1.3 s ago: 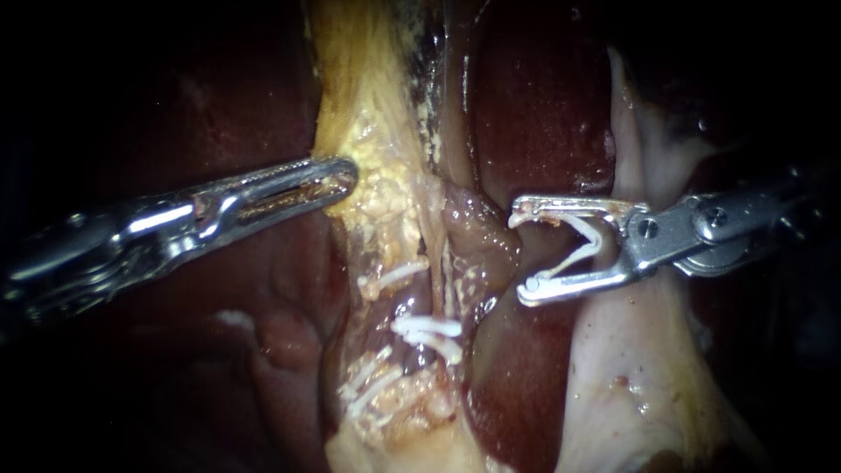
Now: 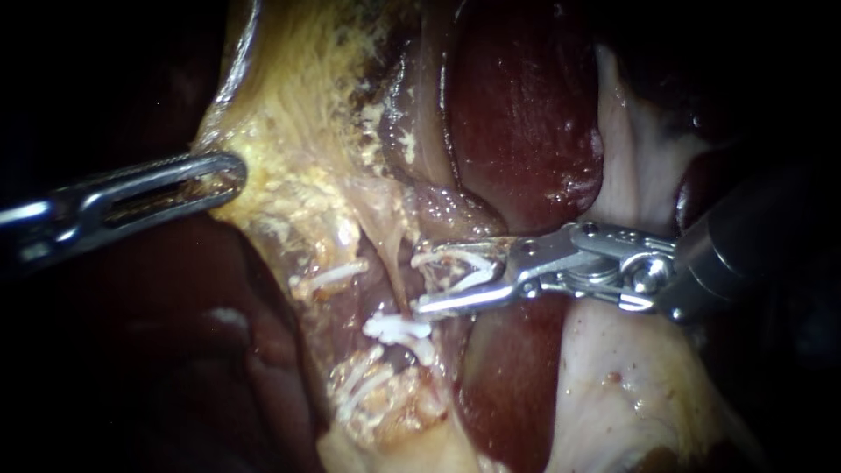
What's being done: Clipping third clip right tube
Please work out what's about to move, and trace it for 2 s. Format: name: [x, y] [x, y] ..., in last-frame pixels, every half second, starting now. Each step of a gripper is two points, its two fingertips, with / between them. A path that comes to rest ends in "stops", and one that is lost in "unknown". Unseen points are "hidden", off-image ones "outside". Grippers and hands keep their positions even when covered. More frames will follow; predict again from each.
white surgical clip: [459, 277] [432, 284] [406, 290] [394, 291] [391, 288]
right gripper: [415, 254]/[414, 309] [387, 265]/[391, 315] [359, 275]/[368, 321] [348, 282]/[356, 314] [348, 287]/[352, 300]

